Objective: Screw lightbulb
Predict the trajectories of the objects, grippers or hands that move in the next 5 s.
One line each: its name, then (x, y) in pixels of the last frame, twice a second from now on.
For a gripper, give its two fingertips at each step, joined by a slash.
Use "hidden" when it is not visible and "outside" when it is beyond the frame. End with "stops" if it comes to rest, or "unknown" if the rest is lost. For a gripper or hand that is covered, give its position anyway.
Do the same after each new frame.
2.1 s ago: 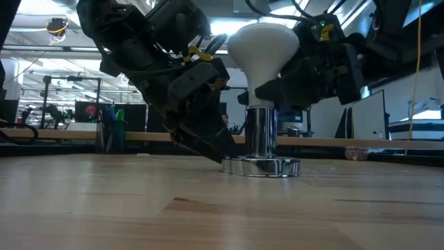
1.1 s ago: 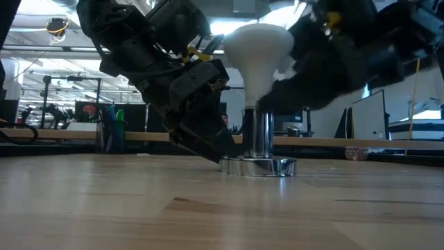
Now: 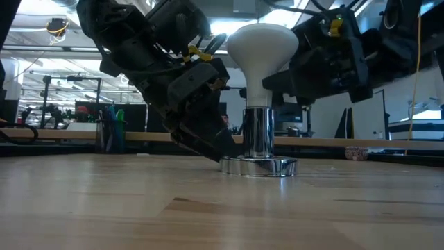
white light bulb: (262, 62) (262, 63) (263, 65) (262, 62) (262, 62) (262, 62) (257, 61) (245, 59) (248, 62) (258, 63) (260, 63)
robot's right gripper: (260, 85)/(241, 94) (249, 97)/(241, 100) (247, 107)/(248, 109) (289, 75)/(270, 89) (286, 88)/(271, 101) (281, 91)/(261, 100) (261, 88)/(241, 95) (239, 106)/(231, 109) (240, 121)/(241, 121) (276, 93)/(263, 100) (300, 90)/(281, 100)

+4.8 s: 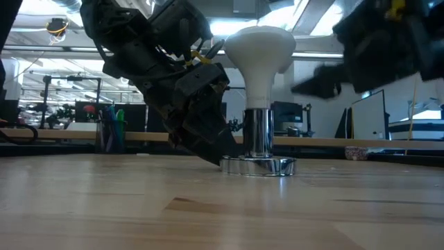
white light bulb: (259, 63) (261, 63) (259, 63) (257, 65) (258, 65) (258, 65) (258, 65) (258, 65) (258, 64) (257, 64) (249, 66)
robot's right gripper: (313, 88)/(292, 98) (280, 95)/(254, 105) (259, 95)/(246, 100) (246, 110)/(241, 111) (266, 111)/(251, 117) (299, 87)/(274, 94) (309, 98)/(292, 113) (293, 99)/(284, 116) (274, 95)/(250, 104) (253, 98)/(241, 102) (238, 118)/(236, 119)

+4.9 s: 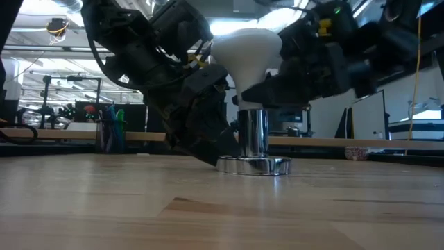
white light bulb: (248, 65) (253, 67) (255, 68) (255, 68) (255, 68) (256, 68) (253, 68) (250, 68) (254, 69) stops
robot's right gripper: (241, 115)/(235, 116) (239, 120)/(239, 120) (282, 96)/(268, 104) (295, 101)/(282, 112) (291, 86)/(277, 105) (265, 90)/(241, 101) (257, 103)/(245, 108) (244, 118)/(240, 120) (251, 119)/(251, 121) (277, 99)/(269, 105) (272, 98)/(259, 105)

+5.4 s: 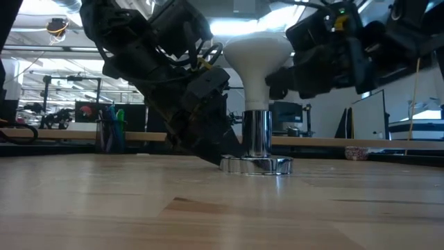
robot's left gripper: (222, 168)/(237, 160) (224, 167)/(239, 158) (222, 165)/(240, 156) (223, 163)/(241, 154) (226, 116)/(239, 103) (209, 120)/(218, 108) (235, 94)/(248, 76) (241, 94)/(253, 76) (246, 95)/(258, 79) (251, 93)/(263, 77) (250, 101)/(265, 88)
robot's right gripper: (263, 84)/(244, 90) (254, 96)/(245, 98) (249, 107)/(251, 108) (256, 87)/(257, 91) (299, 68)/(286, 83) (288, 70)/(283, 87) (290, 97)/(285, 109) (267, 99)/(267, 112) (267, 127)/(271, 137) (259, 126)/(267, 133) (250, 158)/(262, 160)

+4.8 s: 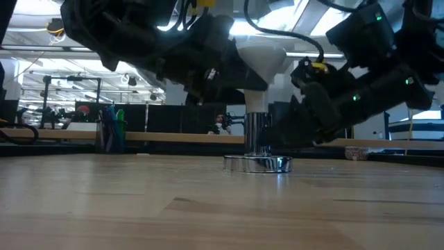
white light bulb: (256, 73) (246, 73) (241, 72) (250, 69) (250, 67) (248, 54) (251, 32) (253, 13) (249, 4) (244, 12) (244, 18)
chrome lamp socket with round base: (257, 147) (240, 146) (237, 146) (244, 147) (245, 143) (246, 127) (246, 112) (246, 99) (247, 89) (245, 95) (245, 98)
robot's left gripper: (252, 100)/(267, 86) (251, 105)/(267, 93) (250, 109)/(260, 102) (263, 109)/(265, 104) (261, 104)/(263, 100) (260, 92)/(267, 86) (262, 88)/(269, 81) (267, 42)/(264, 29) (266, 55)/(260, 31) (221, 78)/(225, 53) (217, 77)/(232, 52)
robot's right gripper: (256, 145)/(266, 149) (236, 158)/(251, 159) (236, 161)/(251, 160) (236, 164)/(249, 162) (235, 143)/(247, 143) (226, 126)/(244, 131) (232, 130)/(241, 131) (229, 81)/(223, 90) (228, 86)/(224, 94) (226, 99)/(227, 104) (225, 101)/(228, 106)

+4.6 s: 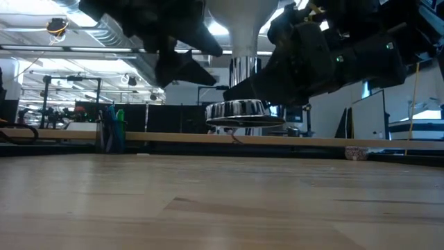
white light bulb: (243, 14) (244, 19) (244, 23) (247, 21) (264, 1) (247, 3) (248, 9) hidden hidden hidden hidden
chrome lamp socket with round base: (245, 97) (245, 98) (245, 100) (246, 93) (256, 59) (247, 66) (240, 82) (243, 76) (247, 52) (249, 35) (243, 43)
robot's left gripper: (215, 81)/(221, 53) (223, 70)/(240, 43) (240, 60)/(262, 39) (249, 59)/(260, 50) (273, 3)/outside (245, 41)/outside (213, 55)/(237, 29) (237, 62)/(262, 37) (257, 49)/(266, 40) outside (247, 9)/outside
robot's right gripper: (226, 99)/(227, 104) (226, 101)/(229, 106) (225, 101)/(229, 106) (225, 101)/(230, 106) (240, 32)/(226, 50) (224, 55)/(218, 69) (221, 84)/(228, 92) (222, 87)/(229, 94) (222, 88)/(227, 96) (231, 18)/(219, 36) (220, 39)/(214, 53)

